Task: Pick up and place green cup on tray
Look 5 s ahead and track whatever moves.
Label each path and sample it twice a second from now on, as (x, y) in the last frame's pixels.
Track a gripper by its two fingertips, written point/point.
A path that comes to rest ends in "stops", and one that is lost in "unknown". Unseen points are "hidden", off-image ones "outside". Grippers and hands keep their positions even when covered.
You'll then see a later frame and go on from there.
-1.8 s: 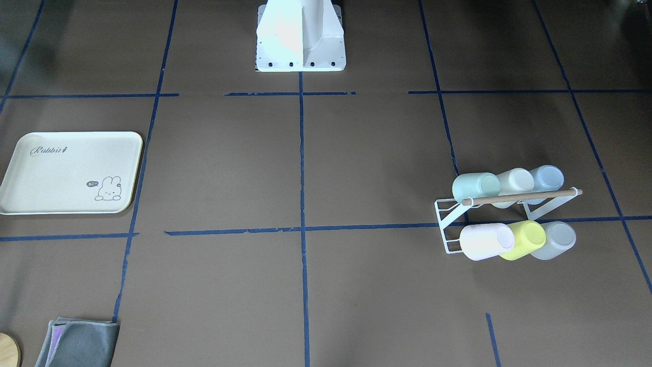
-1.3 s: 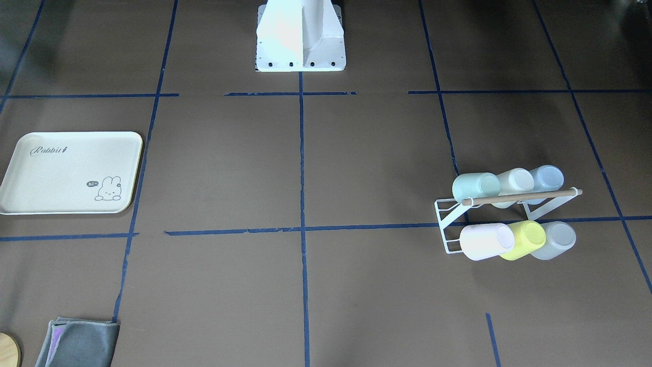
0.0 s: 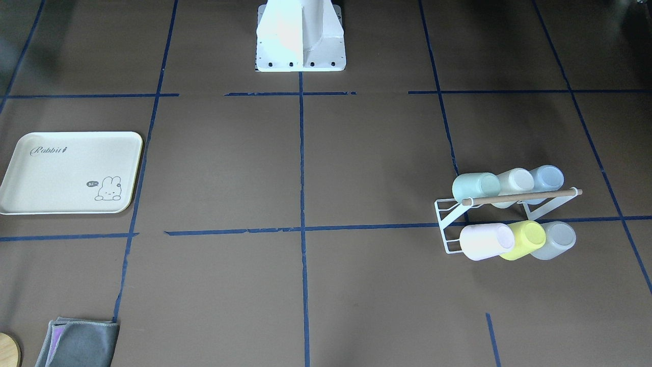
white rabbit tray: (70, 172) (70, 172) (70, 172) (70, 172) (70, 172) (70, 172) (70, 172) (70, 172) (74, 172) (79, 172) (87, 172)
robot's right gripper: outside outside outside outside (15, 157)/outside (25, 158)/outside (31, 157)/(3, 157) (32, 157)/(5, 157) (27, 158)/(12, 158) (21, 158)/(19, 158) (24, 154)/(22, 154)

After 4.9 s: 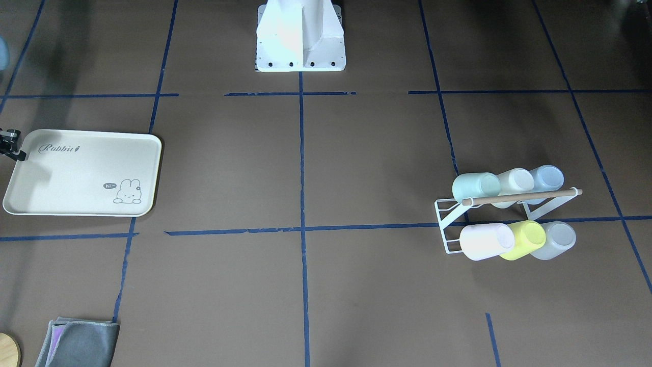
white rabbit tray: (84, 172) (106, 174) (129, 175) (196, 175) (278, 174) (298, 175) (298, 180) stops
robot's right gripper: (26, 155)/(24, 155) (20, 147)/(18, 148) (52, 153)/(50, 153) (152, 157)/(151, 157) (228, 155)/(226, 155) (241, 156)/(239, 156) (242, 155)/(236, 156) (249, 152)/(223, 156) (243, 155)/(211, 158) (209, 159)/(174, 157) (147, 172)/(109, 170)

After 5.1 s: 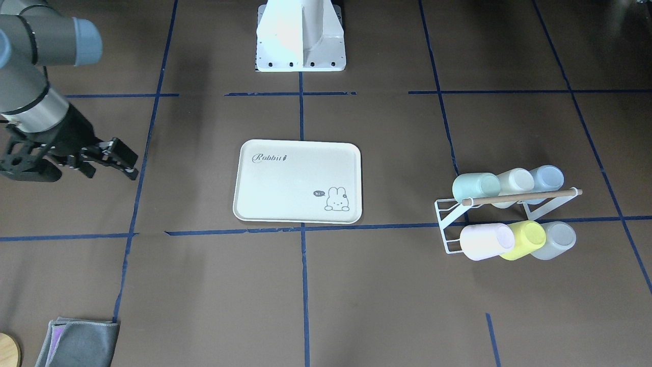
robot's left gripper: outside outside outside (620, 119)/(587, 105) (533, 118)/(530, 100) (487, 134)/(500, 113) (463, 150)/(482, 127) (455, 161)/(475, 137) (455, 178)/(477, 154) (458, 193)/(480, 170) (464, 197)/(485, 173)
robot's right gripper: (138, 173)/(99, 172) (72, 176)/(28, 177) (16, 170)/outside outside outside stops

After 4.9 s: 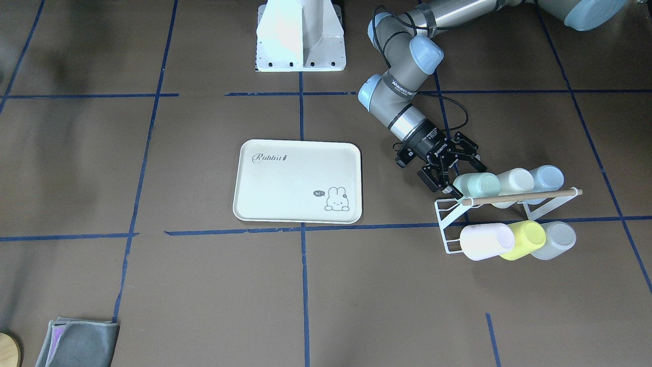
pale green cup: (476, 187) (476, 187) (477, 187) (479, 187) (482, 186) (485, 185) (487, 183) (489, 177) (491, 171) (497, 156) (498, 141)
robot's left gripper: (463, 196)/(484, 172) (468, 201)/(489, 176) (468, 204)/(489, 180) (474, 206)/(494, 182) (478, 206)/(494, 187) (482, 205)/(497, 187) (485, 203)/(499, 185) (485, 199)/(500, 180) (488, 190)/(503, 171) (492, 179)/(508, 160) (503, 154)/(517, 138)

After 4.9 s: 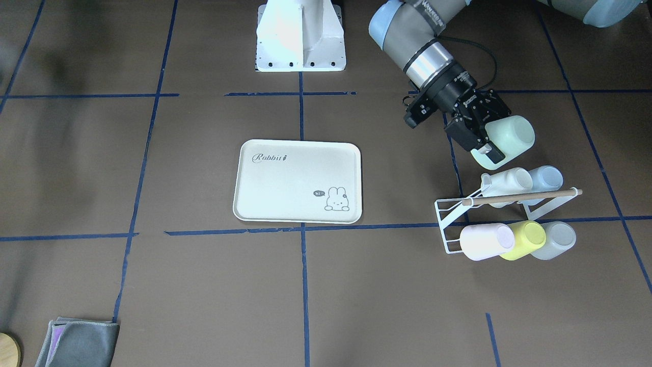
pale green cup: (503, 142) (471, 136) (438, 130) (404, 133) (369, 148) (340, 160) (328, 163) (317, 166) (306, 169) (305, 172) (303, 176)
robot's left gripper: (503, 159)/(518, 142) (487, 142)/(488, 132) (450, 141)/(436, 134) (410, 146)/(391, 139) (365, 172)/(344, 160) (346, 178)/(324, 164) (333, 176)/(312, 161) (323, 178)/(302, 163) (312, 186)/(290, 171) stops

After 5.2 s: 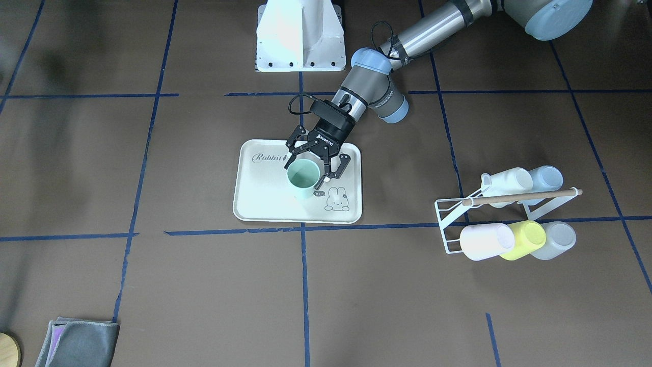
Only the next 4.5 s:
robot's left gripper: (313, 188)/(287, 170) (314, 186)/(284, 166) (300, 168)/(267, 146) (332, 172)/(293, 149) (450, 181)/(403, 161) (612, 177)/(564, 161) outside/(637, 140) outside outside outside

